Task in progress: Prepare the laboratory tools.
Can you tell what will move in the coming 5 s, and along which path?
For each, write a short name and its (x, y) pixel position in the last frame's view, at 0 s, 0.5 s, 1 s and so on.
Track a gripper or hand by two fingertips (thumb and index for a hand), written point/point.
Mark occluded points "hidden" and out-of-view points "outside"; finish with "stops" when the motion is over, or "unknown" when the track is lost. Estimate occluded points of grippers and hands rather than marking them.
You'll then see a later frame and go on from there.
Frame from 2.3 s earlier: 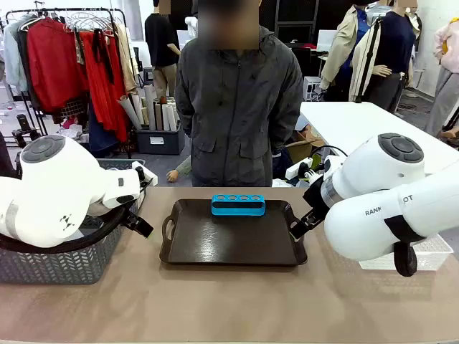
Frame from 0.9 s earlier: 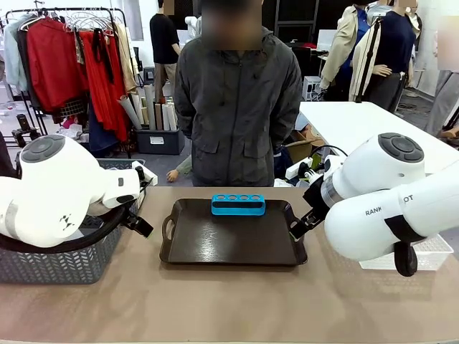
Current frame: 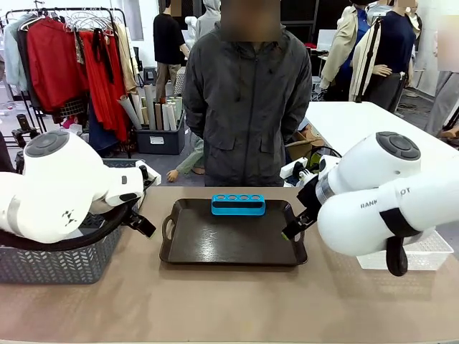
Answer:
hand on the right: outside outside outside outside outside outside (310, 192)/(316, 199) (340, 159)/(346, 165) (377, 208)/(389, 213) (379, 214)/(392, 220) (381, 221)/(396, 226)
hand on the left: outside outside outside outside (209, 179)/(208, 186) (213, 196)/(209, 204) stops
robot's left gripper: (152, 236)/(129, 220) (173, 220)/(153, 206) (168, 183)/(151, 169) (158, 156)/(144, 143) (155, 149)/(139, 136) (155, 151)/(139, 138) (144, 150)/(127, 137) (110, 139)/(87, 127) (93, 158)/(67, 147) (96, 160)/(69, 150) (92, 173)/(63, 166)
robot's right gripper: (307, 221)/(285, 236) (308, 201)/(287, 214) (329, 170)/(312, 184) (354, 144)/(340, 155) (358, 141)/(345, 153) stops

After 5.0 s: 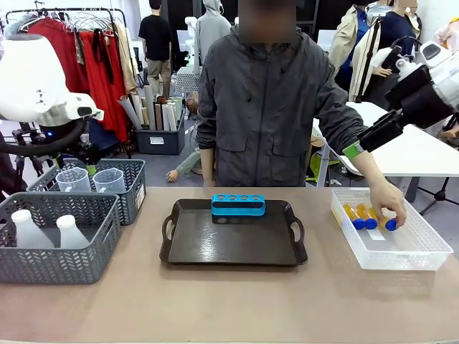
clear plastic measuring cup: (110, 188) (110, 188) (110, 188) (110, 188) (111, 187) (110, 171) (122, 137) (152, 116) (174, 111) (178, 118) (201, 147)
yellow test tube with blue cap: (383, 219) (382, 188) (331, 132) (306, 110) (279, 83) (267, 56) (267, 32) (264, 25) (263, 21) (267, 52) (263, 113)
hand on the right: (381, 221)/(396, 226) (379, 188)/(396, 188) (334, 129)/(335, 120) (311, 103)/(310, 95) (284, 74)/(283, 66) (273, 43)/(270, 36) (273, 19)/(272, 11) (272, 11)/(269, 3) (271, 9)/(268, 2) (269, 37)/(267, 29) (265, 100)/(262, 93)
hand on the left: (214, 196)/(210, 204) (214, 196)/(209, 204) (212, 195)/(208, 203) (212, 194)/(208, 202) (209, 193)/(205, 201) (206, 195)/(201, 202) (203, 196)/(199, 204) stops
robot's left gripper: (92, 173)/(63, 166) (105, 186)/(78, 183) (114, 191)/(89, 188) (112, 195)/(95, 192) (105, 194)/(100, 193) (102, 183)/(98, 182) (109, 140)/(105, 138) (137, 117)/(134, 115) (158, 113)/(155, 111) (156, 116)/(154, 114) (180, 147)/(178, 144)

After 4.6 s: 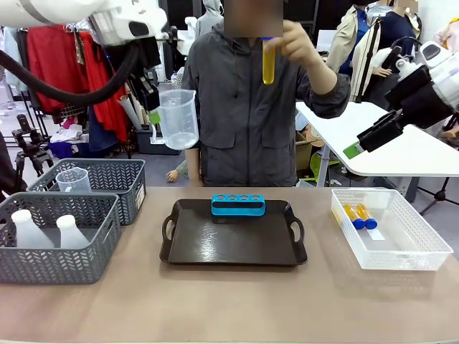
clear plastic measuring cup: (178, 120) (207, 154) (232, 184) (228, 173) (228, 172) (228, 172) (228, 173) (240, 187) (252, 201) (262, 214) (261, 217)
yellow test tube with blue cap: (268, 60) (262, 126) (257, 176) (256, 194) stops
yellow test tube with blue cap: (366, 216) (366, 216) (366, 216) (366, 216) (366, 216) (366, 216) (366, 216) (370, 211) (373, 206) (365, 190) (314, 132)
hand on the right: (269, 44)/(267, 36) (264, 114)/(261, 107) (260, 165)/(256, 162) (258, 181)/(254, 181) (279, 173)/(271, 169) (289, 183)/(287, 185) (298, 193)/(303, 201) (324, 196)/(334, 200) (350, 199)/(365, 200) (361, 188)/(379, 187) (313, 126)/(322, 123)
hand on the left: (201, 196)/(196, 204) (202, 196)/(198, 204) (203, 196)/(199, 204) (204, 195)/(200, 203) (209, 194)/(204, 202) outside outside outside outside (213, 193)/(209, 201) (211, 192)/(207, 200)
robot's left gripper: (157, 122)/(155, 120) (187, 152)/(185, 150) (212, 183)/(211, 180) (209, 173)/(208, 171) (208, 172)/(207, 169) (208, 172)/(207, 170) (208, 172)/(207, 170) (221, 183)/(220, 180) (238, 202)/(238, 199) (245, 212)/(244, 209) (244, 218)/(243, 215)

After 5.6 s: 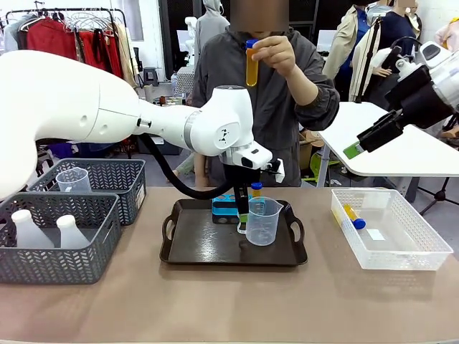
yellow test tube with blue cap: (252, 63) (248, 43) (254, 14) (246, 23) (240, 71) (243, 149) (245, 190) (245, 196) stops
hand on the right: (255, 52)/(253, 45) (249, 32)/(250, 24) (258, 3)/(257, 0) (251, 12)/(248, 8) (241, 60)/(235, 56) (245, 139)/(239, 136) (248, 176)/(241, 175) (274, 179)/(278, 181) (295, 192)/(300, 198) (301, 175)/(306, 181) (317, 183)/(325, 188)
hand on the left: (208, 192)/(204, 200) (203, 194)/(199, 202) (201, 196)/(196, 204) (202, 195)/(197, 203) (202, 194)/(198, 201) (203, 190)/(199, 198) (207, 186)/(203, 194) (214, 185)/(210, 193) stops
robot's left gripper: (244, 220)/(243, 207) (244, 213)/(242, 195) (233, 199)/(230, 182) (204, 168)/(194, 151) (139, 154)/(115, 140) (104, 157)/(76, 144) (104, 156)/(76, 144) (88, 161)/(55, 152) (53, 170)/(15, 167) (31, 199)/outside (32, 198)/outside

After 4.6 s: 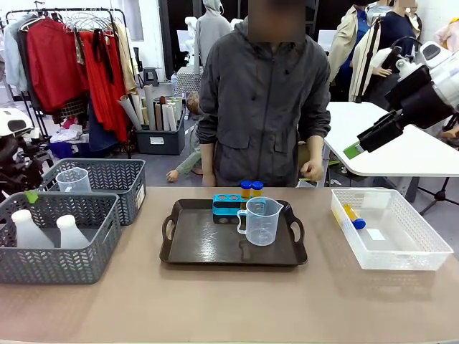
white conical flask: (32, 238) (32, 238) (32, 238) (32, 238) (31, 238) (31, 238) (29, 231) (32, 199) (63, 154) (86, 151) (107, 147)
yellow test tube with blue cap: (354, 216) (356, 217) (359, 217) (362, 217) (346, 174) (283, 115) (247, 76) (239, 52) (240, 26) (243, 14) (243, 19)
hand on the right: (302, 171)/(307, 176) (321, 186)/(330, 191) (340, 201)/(353, 205) (359, 216)/(376, 220) (340, 173)/(357, 171) (276, 106)/(290, 102) (238, 64)/(252, 56) (235, 37)/(242, 29) (239, 9)/(239, 1) (248, 1)/(247, 0) (248, 6)/(247, 3)
hand on the left: (215, 188)/(211, 196) (215, 189)/(211, 197) (215, 189)/(211, 197) (215, 189)/(211, 197) (214, 189)/(210, 197) (210, 190)/(206, 198) (205, 192)/(201, 200) (203, 195)/(198, 202) stops
robot's left gripper: (32, 201)/outside (33, 199)/outside (35, 211)/(0, 208) (36, 214)/(3, 211) (35, 221)/(4, 218) (29, 224)/(14, 223) (28, 219)/(14, 218) (26, 178)/(11, 176) (65, 134)/(52, 129) (88, 131)/(76, 125) (89, 132)/(77, 126)

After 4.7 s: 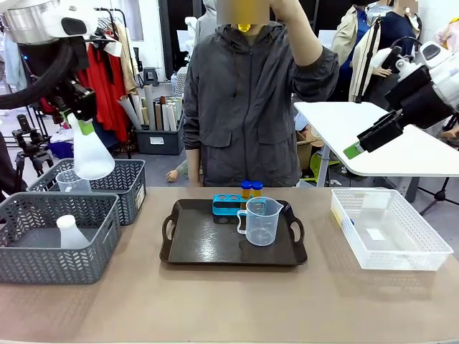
white conical flask: (90, 150) (118, 144) (156, 146) (194, 161) (202, 171) (200, 168) (198, 166) (197, 167) (196, 173) (195, 193) (203, 210)
yellow test tube with blue cap: (244, 11) (243, 24) (239, 59) (233, 123) (232, 170) (233, 192) (233, 196) stops
hand on the right: (250, 0)/(248, 0) (248, 10)/(245, 6) (242, 43)/(239, 37) (235, 109)/(231, 105) (235, 158)/(230, 157) (236, 178)/(230, 178) (269, 182)/(267, 185) (301, 183)/(306, 190) outside (299, 187)/(305, 193) (337, 198)/(349, 198)
hand on the left: (201, 196)/(196, 204) (202, 195)/(198, 203) (204, 193)/(200, 201) (205, 191)/(201, 199) outside outside outside (217, 189)/(213, 197) (217, 190)/(213, 198) (217, 190)/(212, 198) outside
robot's left gripper: (88, 132)/(76, 126) (100, 127)/(88, 121) (161, 127)/(151, 119) (199, 149)/(191, 141) (203, 158)/(195, 150) (200, 154)/(192, 146) (196, 151)/(187, 144) (197, 153)/(189, 146) (196, 158)/(188, 150) (198, 180)/(190, 173) (207, 197)/(200, 190)

